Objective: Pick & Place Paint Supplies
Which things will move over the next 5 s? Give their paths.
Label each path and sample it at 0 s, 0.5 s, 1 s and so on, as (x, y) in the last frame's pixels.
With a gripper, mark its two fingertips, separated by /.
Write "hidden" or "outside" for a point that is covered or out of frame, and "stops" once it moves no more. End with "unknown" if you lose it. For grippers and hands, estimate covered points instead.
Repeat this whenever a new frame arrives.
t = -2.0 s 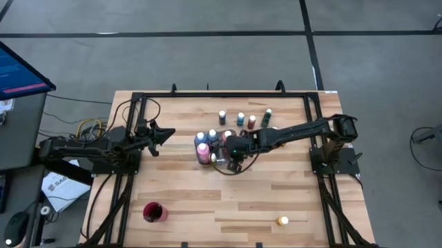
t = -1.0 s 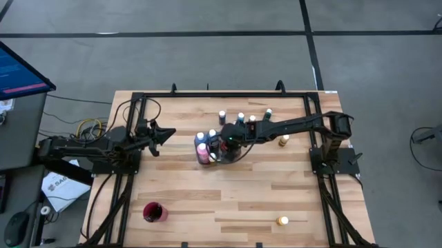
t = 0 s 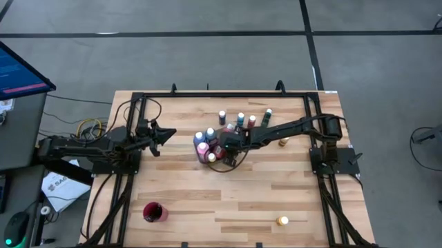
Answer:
large red paint bottle: (222, 143) (218, 136) (217, 134) (217, 134) (218, 134) (218, 134) (218, 134) (218, 134) (218, 138) (217, 145) (216, 148)
large blue paint bottle: (200, 142) (196, 141) (195, 141) (195, 141) (195, 141) (195, 141) (195, 141) (195, 141) (195, 145) (194, 152) (193, 156)
large teal paint bottle: (211, 138) (206, 134) (205, 134) (204, 134) (204, 134) (204, 134) (204, 134) (204, 134) (205, 137) (203, 144) (202, 148)
large pink paint bottle: (204, 152) (204, 150) (204, 149) (204, 149) (204, 149) (204, 149) (204, 149) (204, 149) (203, 153) (202, 161) (202, 165)
small yellow paint bottle: (212, 158) (213, 154) (213, 154) (213, 154) (213, 154) (213, 154) (213, 154) (213, 154) (213, 157) (212, 165) (212, 169)
robot's right gripper: (227, 146)/(227, 146) (221, 139)/(221, 139) (220, 136)/(220, 136) (223, 134)/(223, 134) (222, 112)/(227, 109) (216, 117)/(223, 114) (228, 131)/(234, 125) (233, 132)/(236, 127) (233, 137)/(235, 135) (232, 147)/(233, 145) (227, 148)/(231, 142)

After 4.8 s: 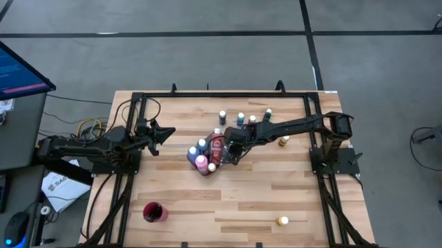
robot's right gripper: (231, 149)/(233, 145) (222, 137)/(228, 129) (216, 131)/(222, 125) (214, 132)/(221, 126) (215, 131)/(219, 127) (216, 129)/(217, 127) (221, 128)/(228, 123) (212, 131)/(222, 125) (212, 132)/(221, 126) (211, 132)/(220, 127) (209, 138)/(217, 133)

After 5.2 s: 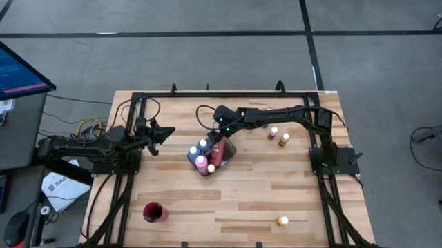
robot's right gripper: (210, 137)/(218, 133) (211, 137)/(217, 133) (210, 136)/(217, 130) (211, 131)/(219, 126) (215, 134)/(223, 129) (215, 134)/(223, 129) (212, 136)/(220, 130) (214, 134)/(219, 131) (214, 131)/(217, 129) stops

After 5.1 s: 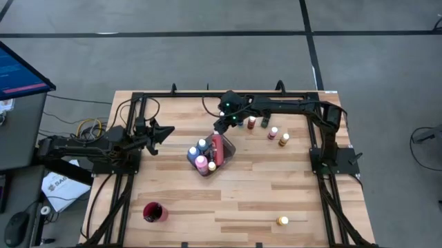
large red paint bottle: (218, 149) (218, 149) (218, 149) (218, 148) (219, 145) (214, 141) stops
robot's right gripper: (215, 129)/(221, 124) (211, 132)/(219, 126) (211, 133)/(218, 128) (212, 131)/(215, 129) (208, 127)/(211, 124) (205, 123)/(207, 119) (203, 131)/(204, 126) (204, 133)/(205, 128) stops

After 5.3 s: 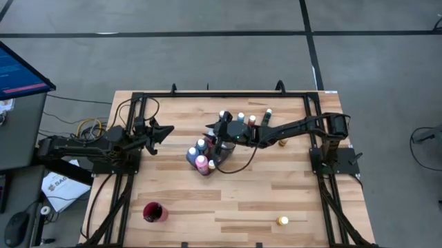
small navy paint bottle: (222, 118) (222, 118) (222, 118) (222, 118) (222, 118) (222, 118) (226, 116) (230, 118) (224, 138) (219, 151) (217, 153)
robot's right gripper: (203, 133)/(206, 127) (203, 129)/(208, 119) (220, 97)/(226, 89) (217, 111)/(223, 104) (218, 116)/(223, 109) (220, 116)/(223, 112) (216, 110)/(218, 106) (232, 120)/(234, 115) (219, 146)/(221, 141) (215, 152)/(216, 148) (213, 150)/(214, 146)

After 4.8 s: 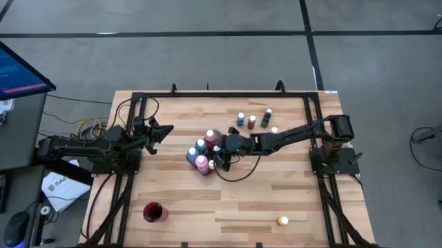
robot's right gripper: (213, 151)/(214, 147) (212, 153)/(214, 148) (211, 155)/(213, 149) (211, 148)/(214, 139) (220, 152)/(221, 152) (219, 153)/(219, 153) (219, 157)/(219, 157) (218, 157)/(218, 157) (225, 147)/(225, 147) (239, 117)/(244, 112) (236, 120)/(242, 114)

